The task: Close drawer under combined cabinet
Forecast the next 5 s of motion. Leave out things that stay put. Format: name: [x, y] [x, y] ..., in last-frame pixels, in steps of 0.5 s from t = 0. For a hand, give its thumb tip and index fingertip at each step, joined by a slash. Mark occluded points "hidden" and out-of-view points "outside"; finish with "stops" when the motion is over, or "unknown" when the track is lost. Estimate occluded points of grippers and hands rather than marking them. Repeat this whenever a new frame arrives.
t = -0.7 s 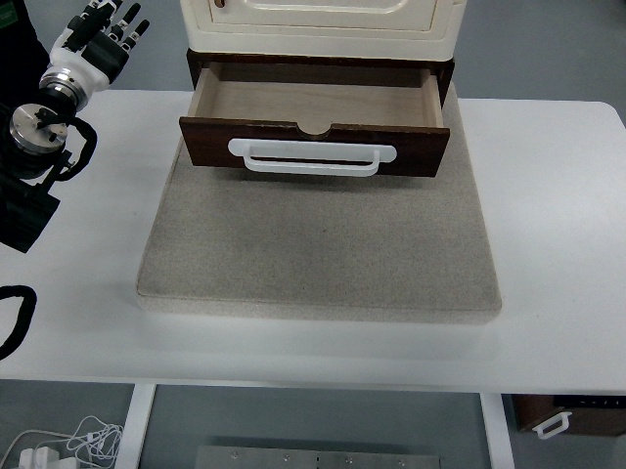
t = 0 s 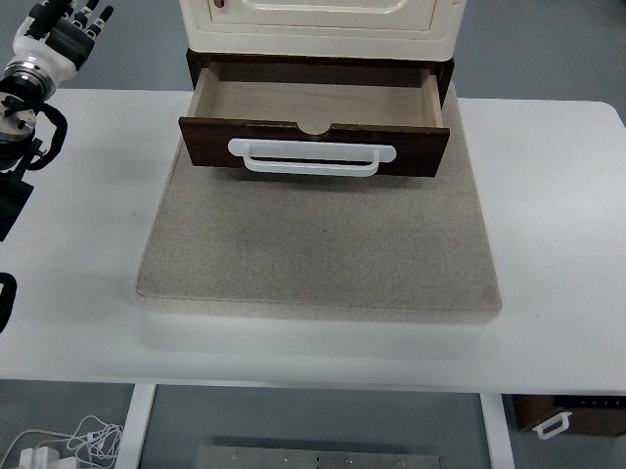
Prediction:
dark wooden drawer with white handle: [315, 121] [315, 121] [315, 121] [315, 121] [315, 121] [315, 121] [315, 121] [315, 121] [316, 117] [316, 108] [317, 101]
black and white robot hand: [68, 2]/[79, 0] outside outside outside outside outside [288, 291]/[347, 232] [292, 269]/[342, 212] [301, 252]/[347, 198] [304, 230]/[344, 179] [303, 209]/[336, 159]

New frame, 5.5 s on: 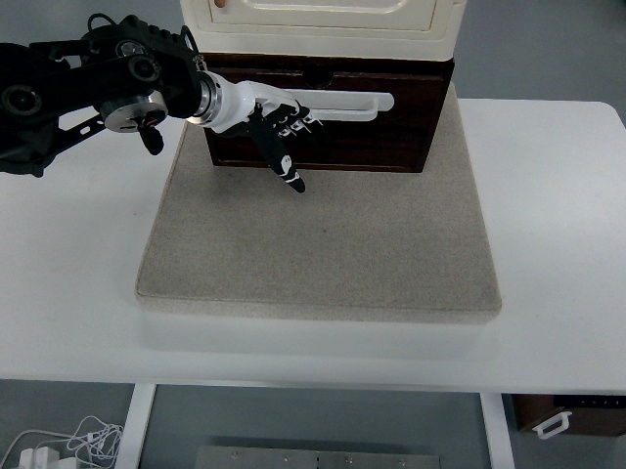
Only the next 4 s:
black and white robot hand: [301, 191]/[327, 138] [301, 181]/[324, 128] [325, 166]/[353, 106] outside outside outside outside outside outside

